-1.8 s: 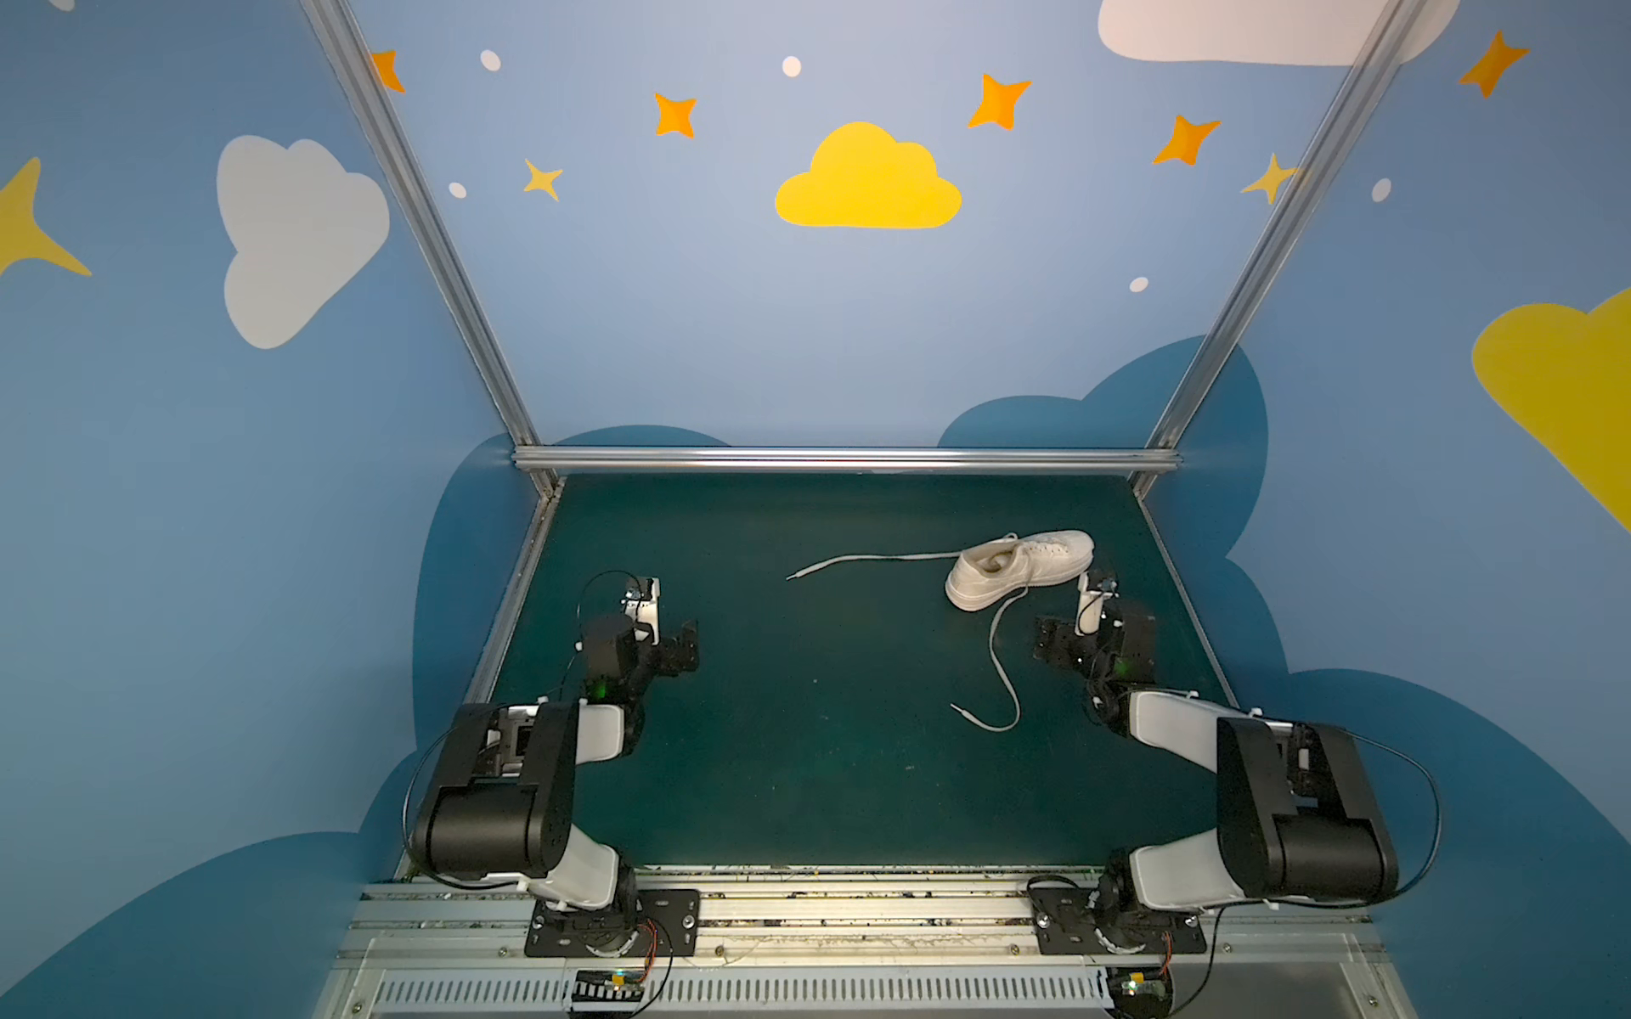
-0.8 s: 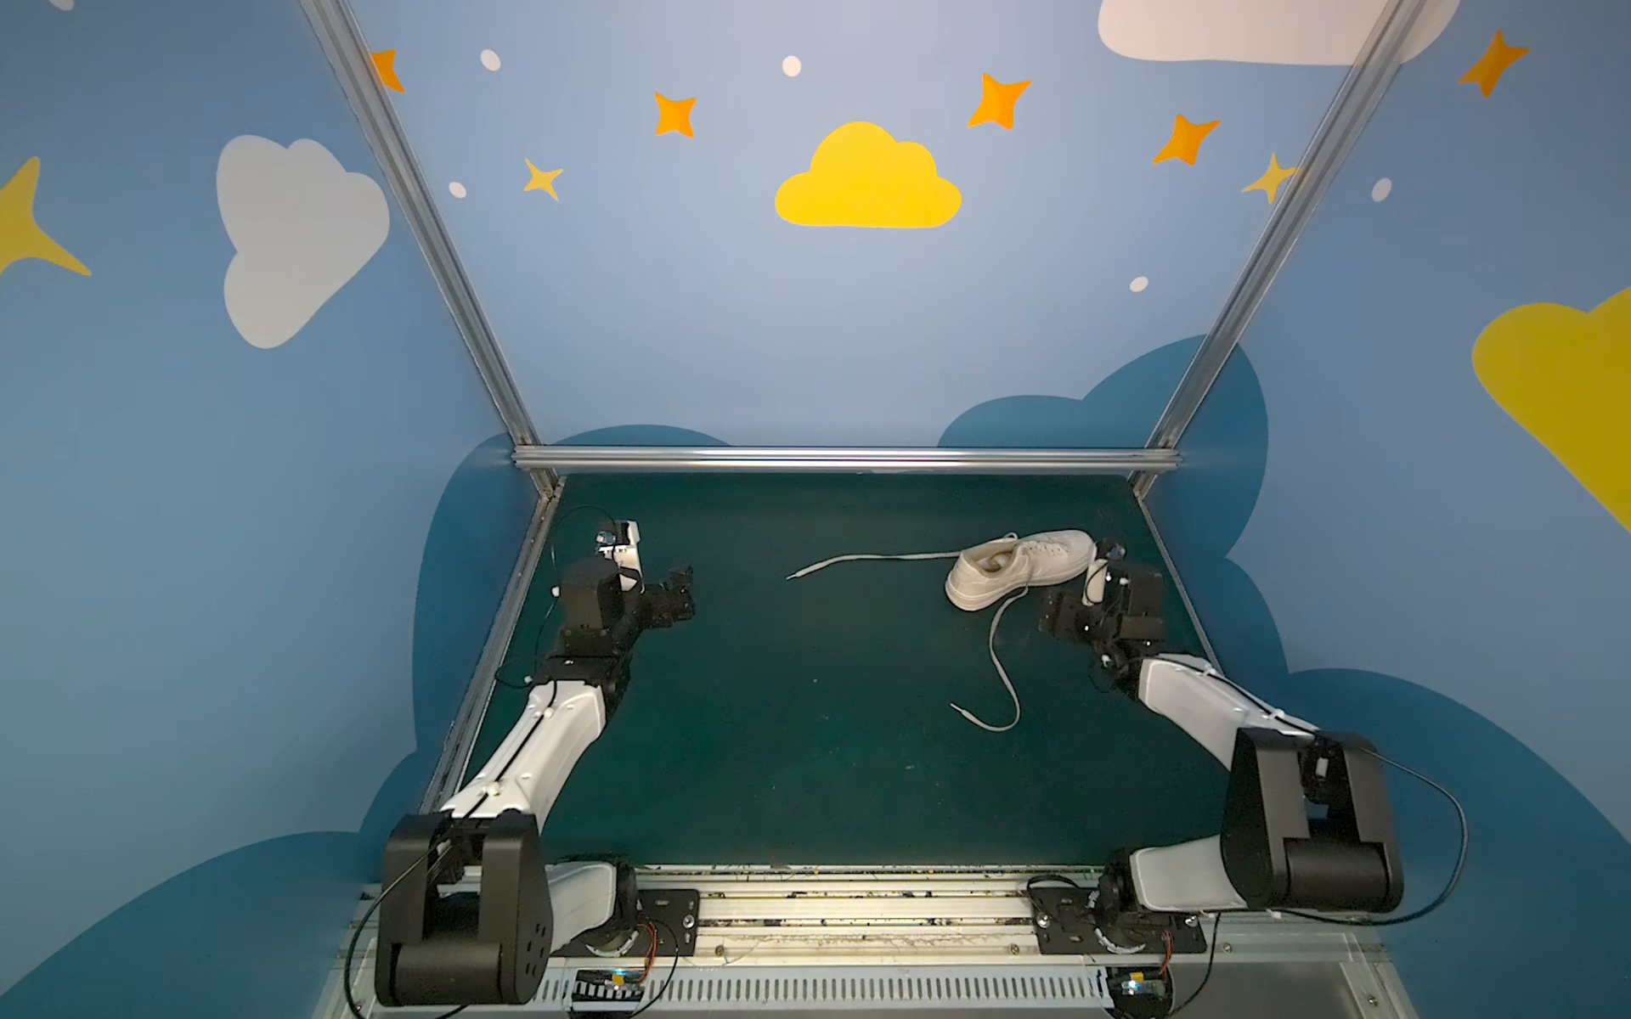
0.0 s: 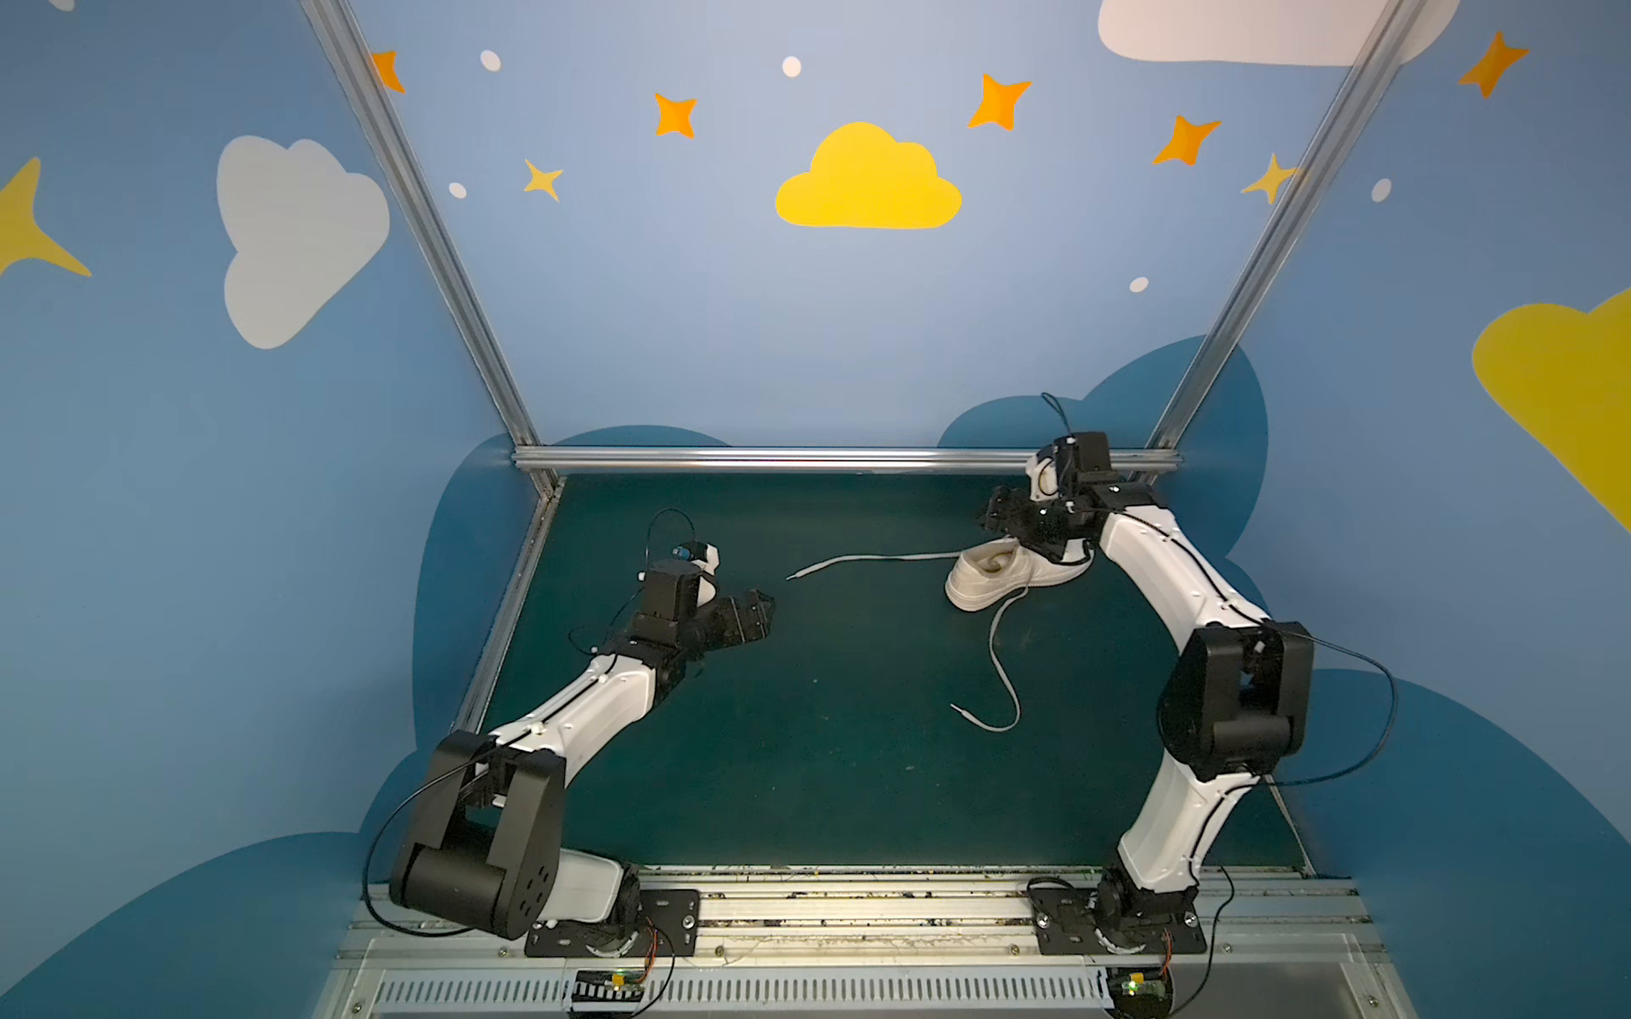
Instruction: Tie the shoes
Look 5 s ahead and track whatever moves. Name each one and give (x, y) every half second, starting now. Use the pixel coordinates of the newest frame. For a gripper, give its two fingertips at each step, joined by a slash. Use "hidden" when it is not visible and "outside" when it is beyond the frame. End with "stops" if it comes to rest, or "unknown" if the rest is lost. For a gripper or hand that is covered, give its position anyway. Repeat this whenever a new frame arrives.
white sneaker: (1017, 568) (1017, 568) (1017, 568) (968, 586) (904, 645) (887, 667) (882, 661) (877, 656) (860, 654) stops
white shoelace end: (892, 558) (892, 558) (892, 558) (879, 558) (860, 571) (856, 576) (852, 575) (847, 573) (827, 576) stops
left gripper: (759, 594)/(775, 604) (765, 596)/(777, 609) (762, 599)/(775, 611) (754, 594)/(770, 604) (728, 595)/(743, 602) (721, 609)/(737, 614) (726, 611)/(741, 618) (731, 614)/(746, 621) (738, 602)/(753, 610) (747, 585)/(763, 593) (773, 572)/(791, 576)
right gripper: (984, 522)/(996, 502) (958, 553)/(974, 545) (963, 558)/(971, 555) (917, 583)/(925, 581) (878, 652)/(886, 648) (897, 667)/(907, 660) (902, 644)/(912, 642) (907, 620)/(917, 624) (899, 622)/(909, 627) (924, 627)/(935, 631) (973, 649)/(988, 652)

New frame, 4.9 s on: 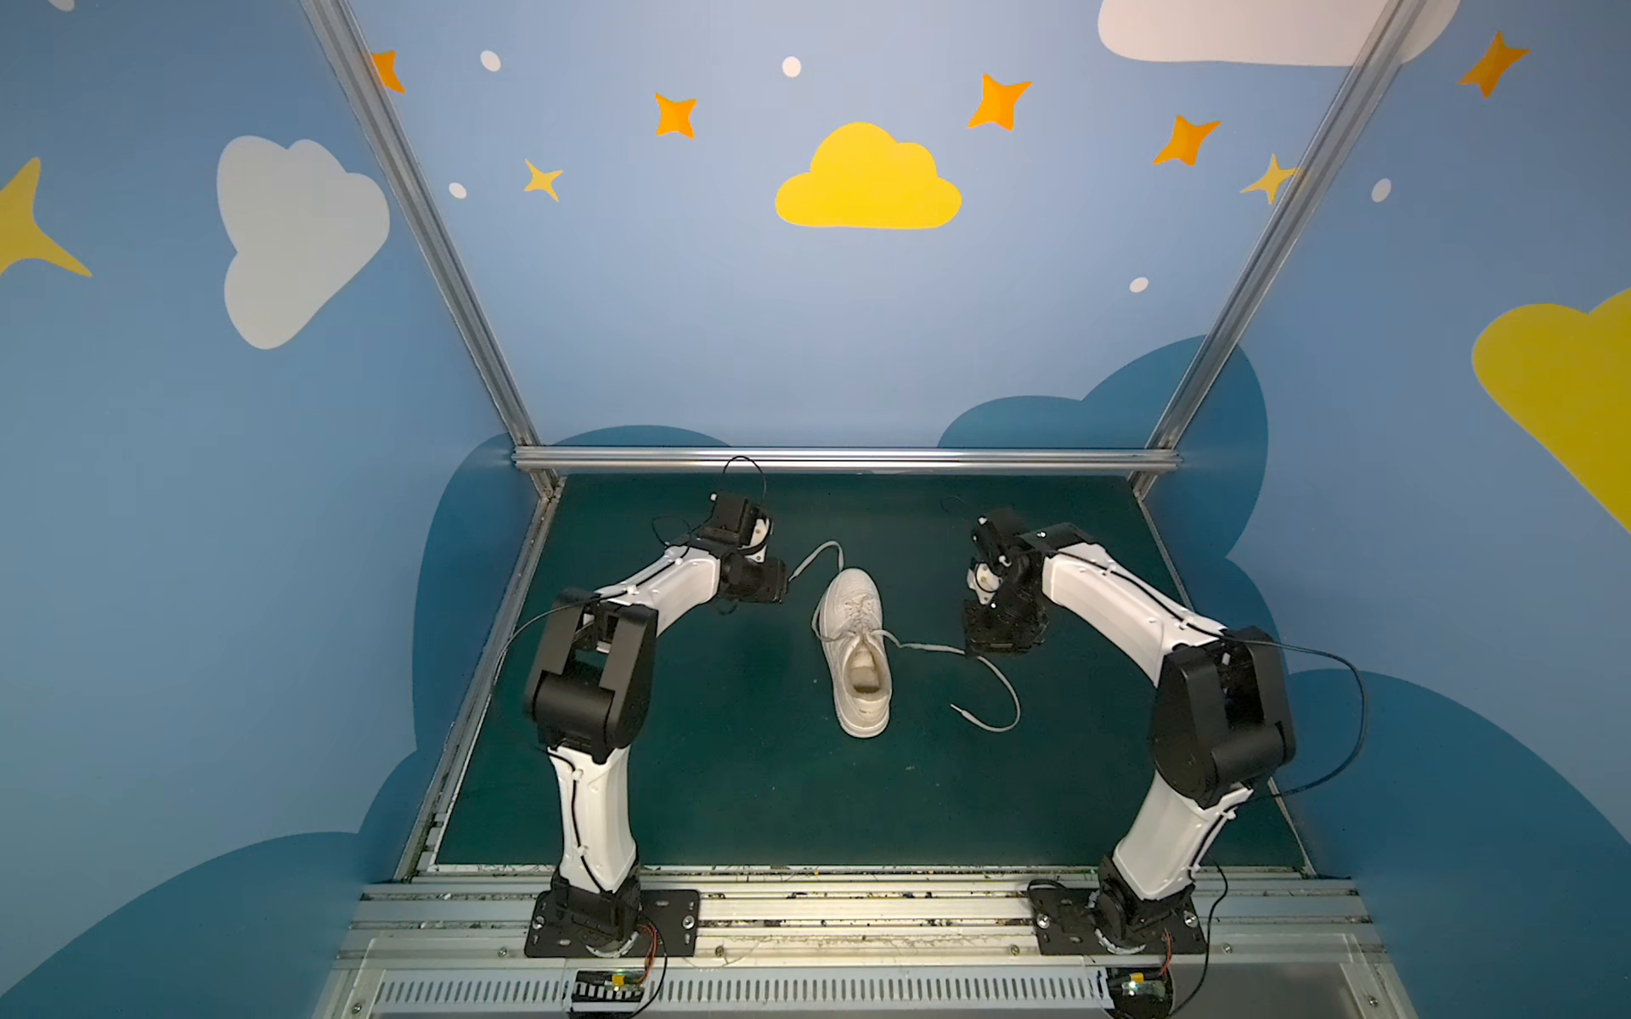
white shoelace end: (826, 576) (826, 576) (826, 576) (821, 586) (759, 627) (729, 673) stops
white shoelace end: (976, 675) (976, 675) (976, 675) (976, 675) (976, 675) (976, 675) (976, 675) (974, 674) (960, 659) (900, 612) (824, 578)
left gripper: (770, 573)/(787, 578) (787, 567)/(807, 567) (815, 566)/(826, 563) (815, 576)/(821, 576) (721, 614)/(726, 614) (665, 667)/(670, 667) (659, 680)/(677, 675) (666, 667)/(687, 662) (671, 653)/(691, 648) (675, 652)/(695, 647) (682, 664)/(700, 663)
right gripper: (968, 647)/(984, 650) (989, 659)/(1007, 663) (1007, 678)/(1024, 683) (1007, 706)/(1024, 713) (999, 711)/(1017, 721) (971, 721)/(989, 729) (961, 708)/(977, 717) (961, 703)/(968, 708) (954, 658)/(958, 660) (884, 560)/(887, 563) (771, 523)/(773, 525)

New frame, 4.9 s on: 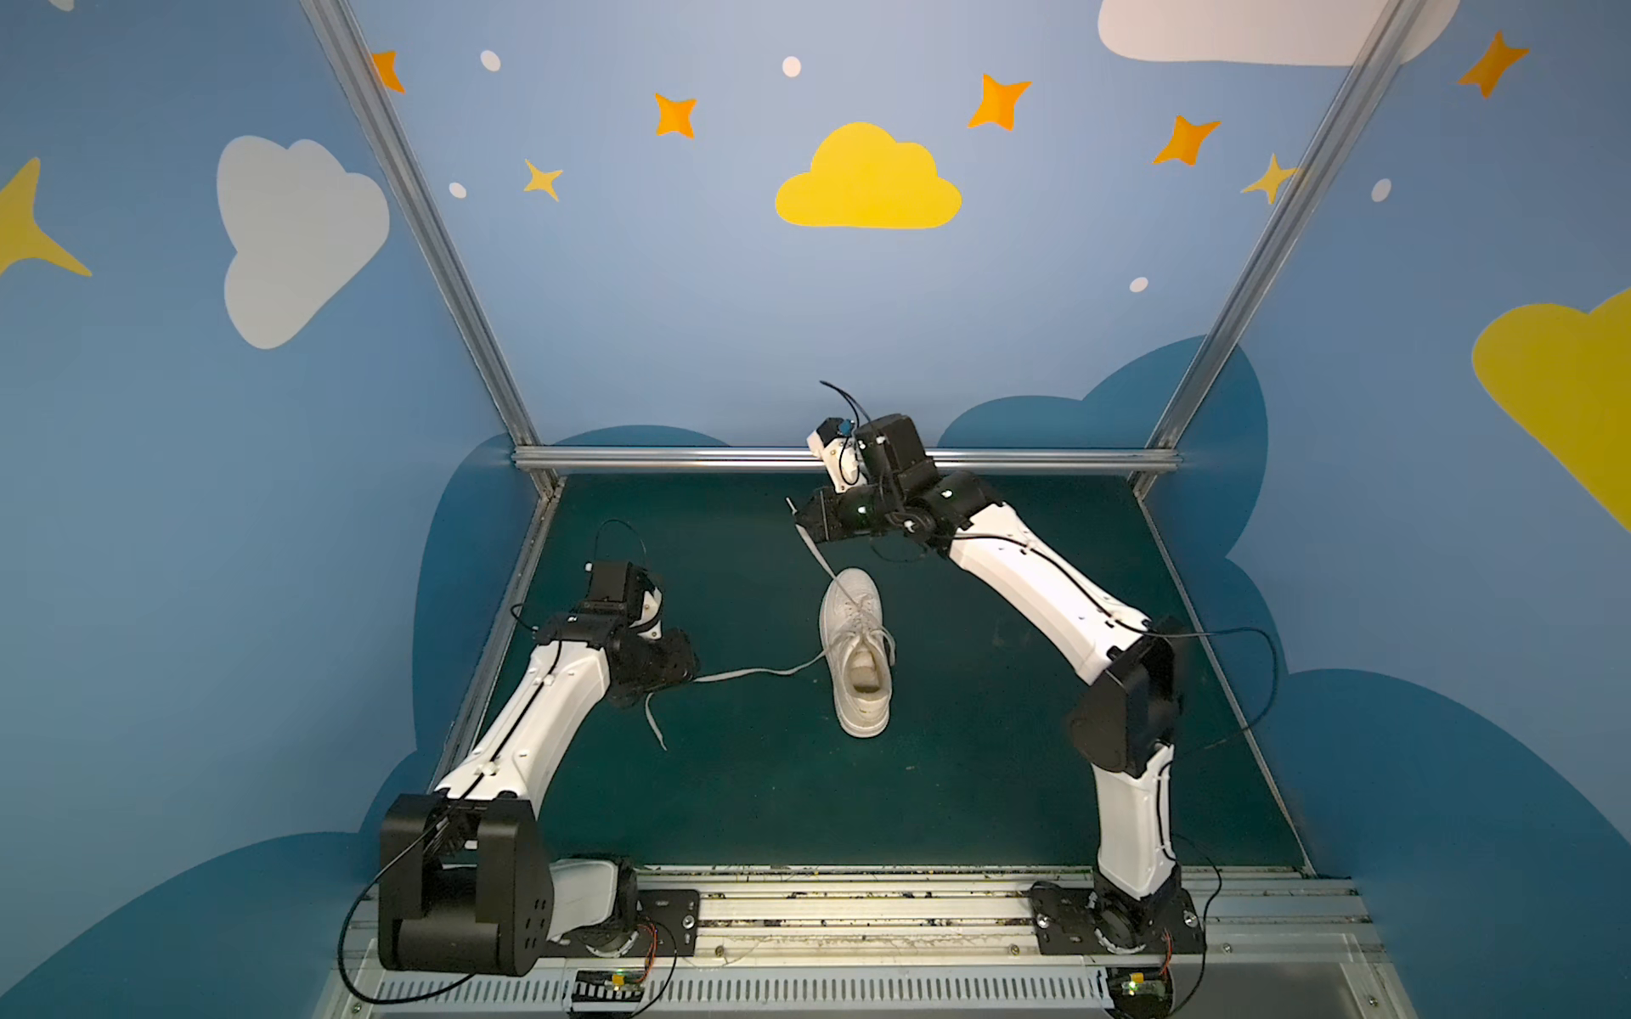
white shoelace end: (719, 678) (719, 678) (719, 678) (719, 678) (719, 678) (719, 678) (719, 678) (719, 678) (728, 675) (798, 570) (902, 585)
white shoelace end: (838, 576) (789, 586) (766, 603) (765, 616) stops
left gripper: (680, 660)/(698, 657) (686, 673)/(703, 676) (686, 680)/(703, 685) (686, 682)/(703, 687) (686, 683)/(703, 688) (671, 684)/(692, 680) (655, 685)/(680, 675) (660, 690)/(673, 685) (684, 669)/(689, 669) (790, 508)/(793, 513) (944, 540)/(947, 545)
right gripper: (795, 517)/(798, 520) (711, 538)/(714, 541) (675, 564)/(678, 566) (671, 580)/(681, 572) (674, 595)/(689, 577) (743, 558)/(760, 540) (828, 538)/(846, 520) (864, 533)/(882, 515) (902, 547)/(920, 529) (995, 581)/(1015, 568) (1063, 603)/(1083, 585)

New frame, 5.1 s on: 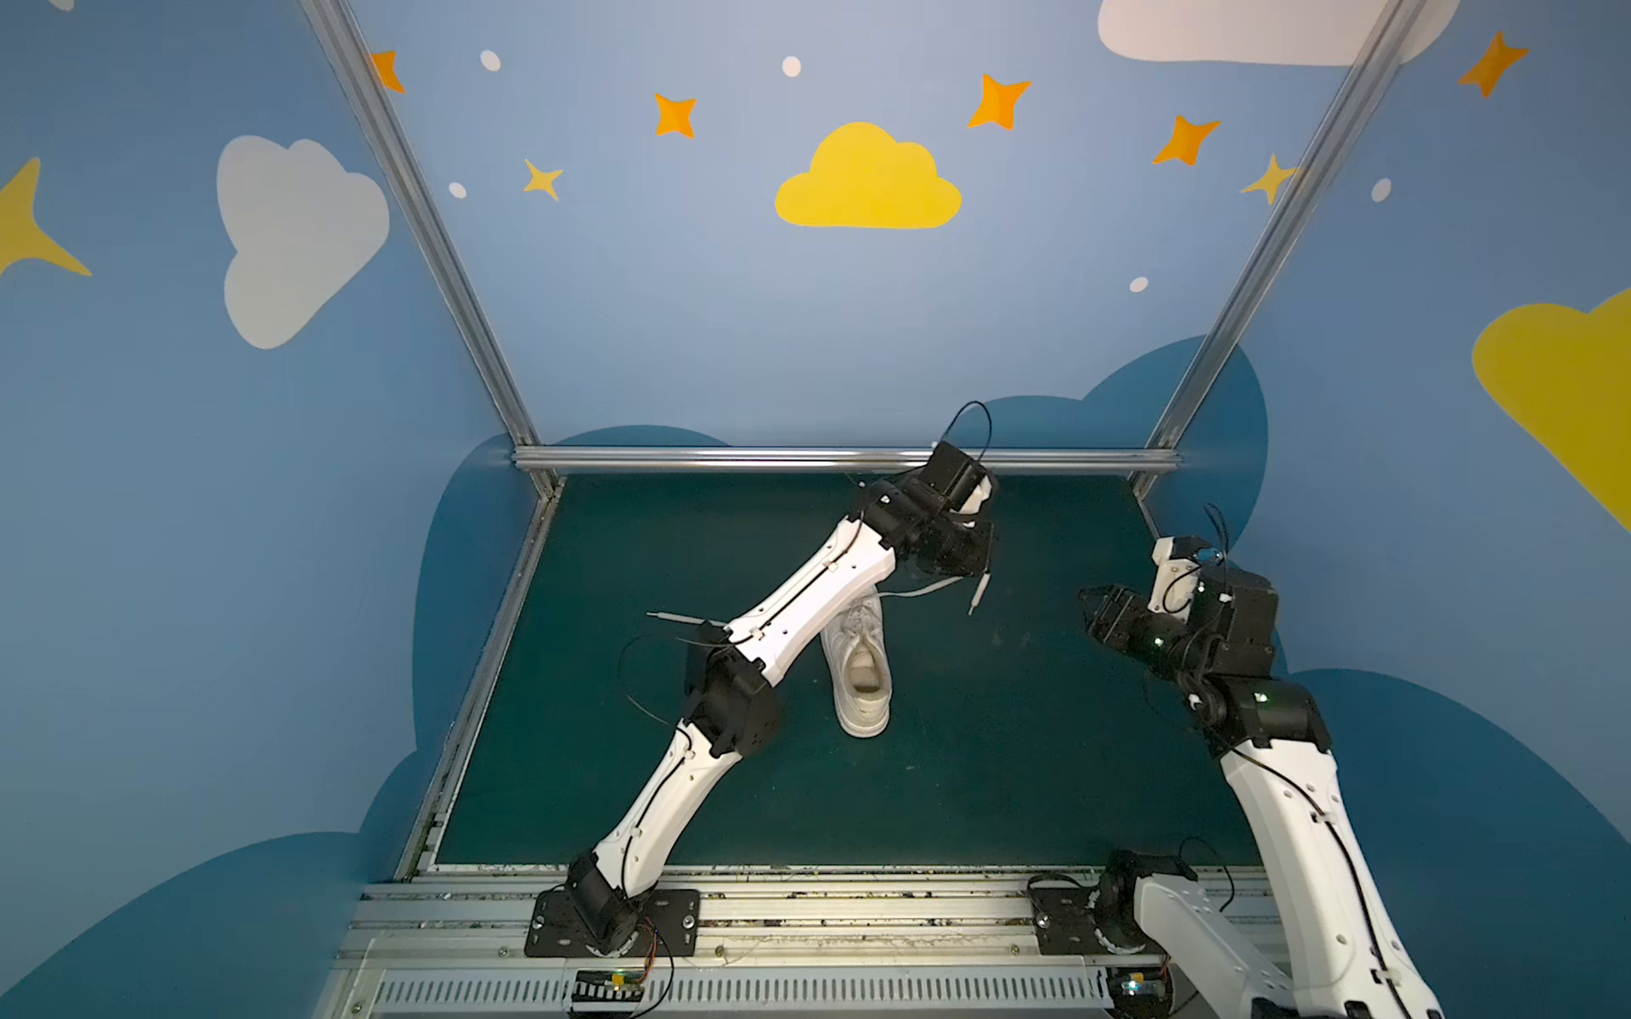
white shoelace end: (930, 591) (961, 656) (961, 675) (961, 675) (961, 675) (961, 675) (961, 675) (960, 675) (948, 669) (918, 654) (907, 647)
left gripper: (986, 553)/(989, 558) (1027, 669)/(1033, 666) (1029, 685)/(1052, 680) (989, 622)/(1012, 613) (872, 568)/(889, 553) (790, 623)/(807, 605) (785, 637)/(803, 622) (788, 634)/(805, 619) (805, 624)/(822, 609) (834, 625)/(850, 609) (839, 627)/(854, 611)
right gripper: (1081, 609)/(1101, 588) (1093, 614)/(1111, 594) (1091, 619)/(1109, 599) (1073, 639)/(1091, 619) (1032, 688)/(1047, 673) (1009, 701)/(1030, 706) (1013, 712)/(1031, 712) (1017, 713)/(1024, 714) (990, 690)/(995, 693) (918, 637)/(920, 640) (887, 627)/(889, 629)

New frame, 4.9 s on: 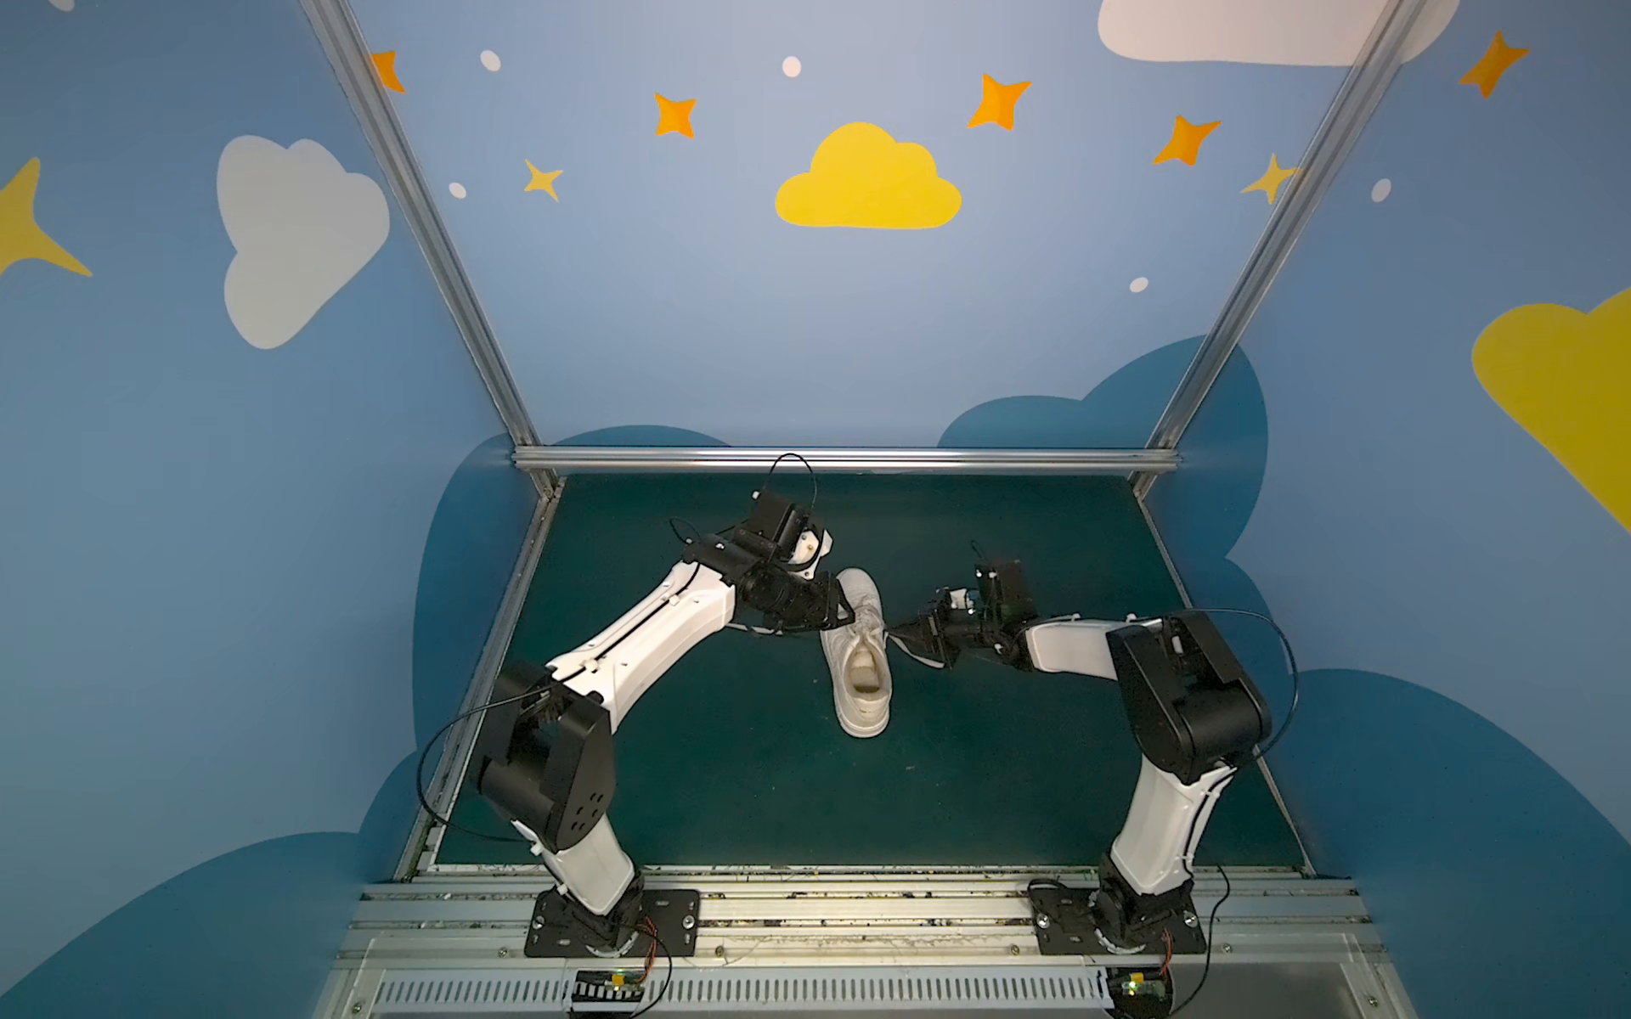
white shoelace end: (910, 650) (897, 639) (893, 636) (888, 633) (887, 632) (887, 632) (886, 631) (869, 622) (866, 599) stops
left gripper: (838, 627)/(854, 611) (841, 627)/(856, 611) (845, 627)/(857, 611) (847, 627)/(860, 611) (852, 626)/(862, 612) (861, 619)/(864, 614) (858, 616)/(861, 613) (847, 603)/(850, 600) (859, 556)/(861, 552) (868, 533)/(871, 528) (867, 540)/(870, 534)
right gripper: (889, 629)/(892, 632) (876, 616)/(879, 619) (872, 610)/(874, 613) (866, 607)/(869, 610) (864, 606)/(866, 609) (864, 606)/(867, 609) (868, 604)/(873, 615) (896, 610)/(901, 626) (915, 598)/(922, 612) (888, 579)/(897, 592) (865, 562)/(872, 572)

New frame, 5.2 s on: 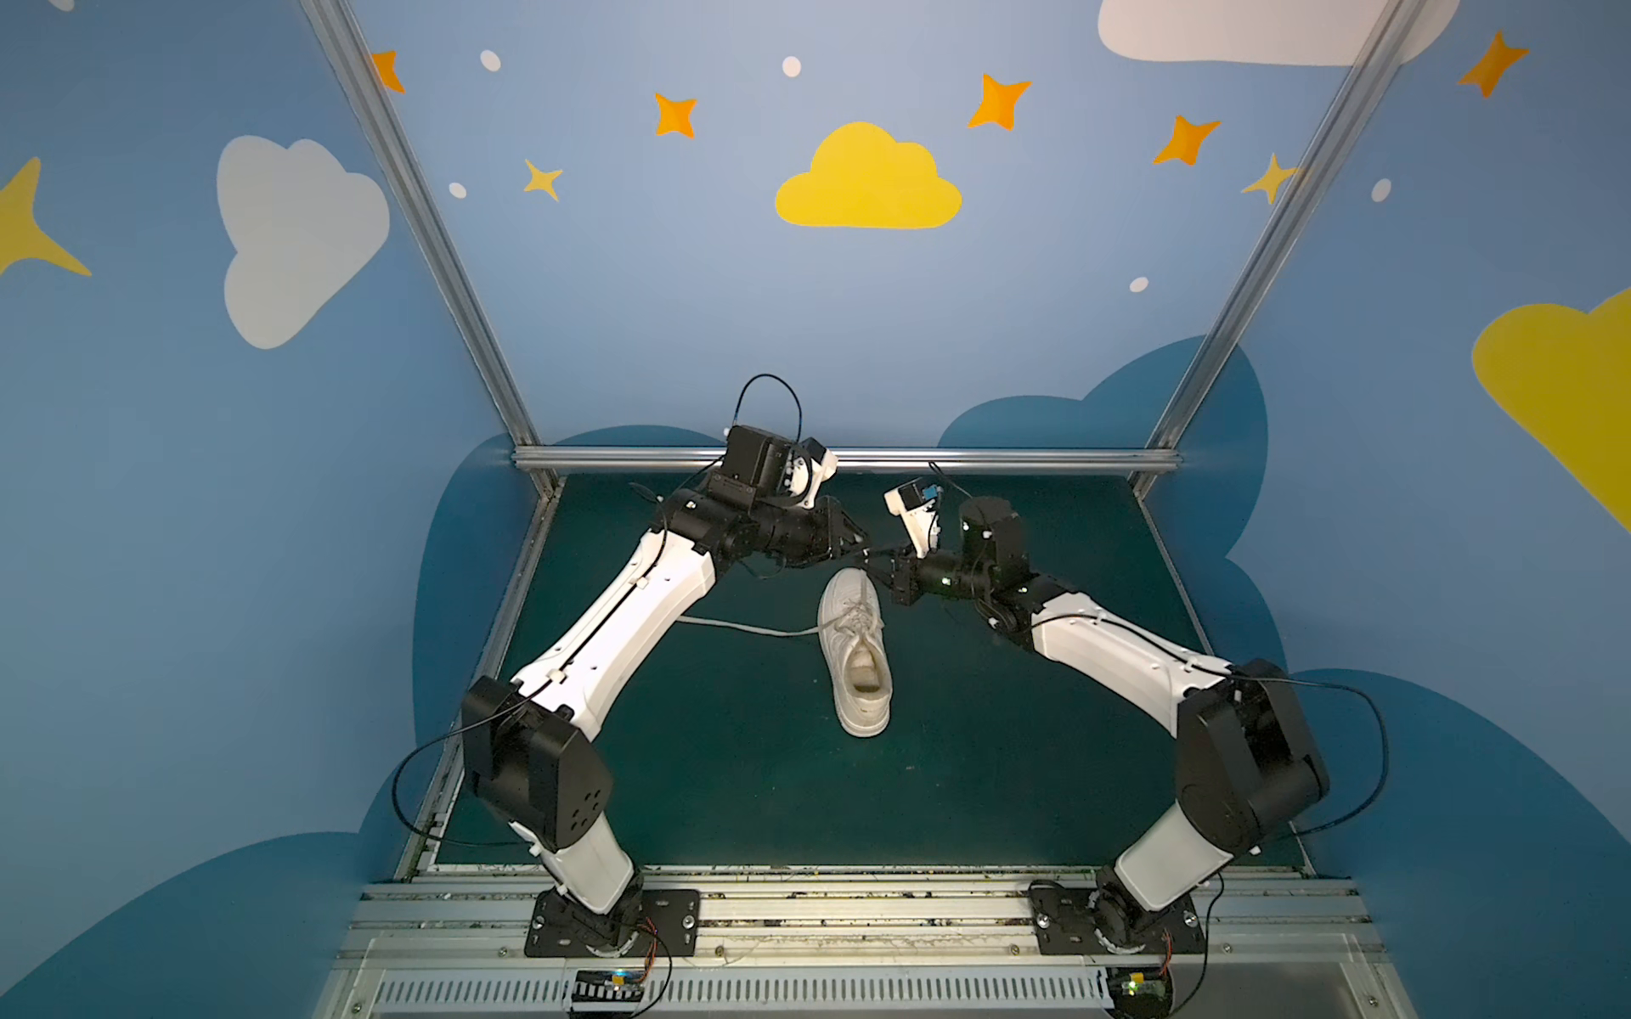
white shoelace end: (866, 591) (869, 594) (872, 596) (875, 596) (878, 597) (889, 601) (924, 605) (960, 610) (986, 624) (998, 638) (1002, 645)
left gripper: (866, 545)/(869, 538) (820, 600)/(828, 588) (783, 645)/(796, 629) (790, 643)/(801, 627) (800, 636)/(805, 629) (798, 632)/(800, 627) (786, 621)/(788, 616) (774, 611)/(777, 605) (755, 612)/(758, 607) (741, 626)/(743, 621) (739, 632)/(742, 627)
right gripper: (861, 555)/(866, 563) (870, 562)/(874, 567) (878, 567)/(881, 570) (885, 563)/(888, 566) (892, 564)/(895, 566) (912, 568)/(915, 571) (977, 579)/(980, 581) (1042, 589)/(1044, 592) (1090, 608)/(1093, 610) (1111, 630)/(1113, 632) (1114, 642)/(1116, 645)

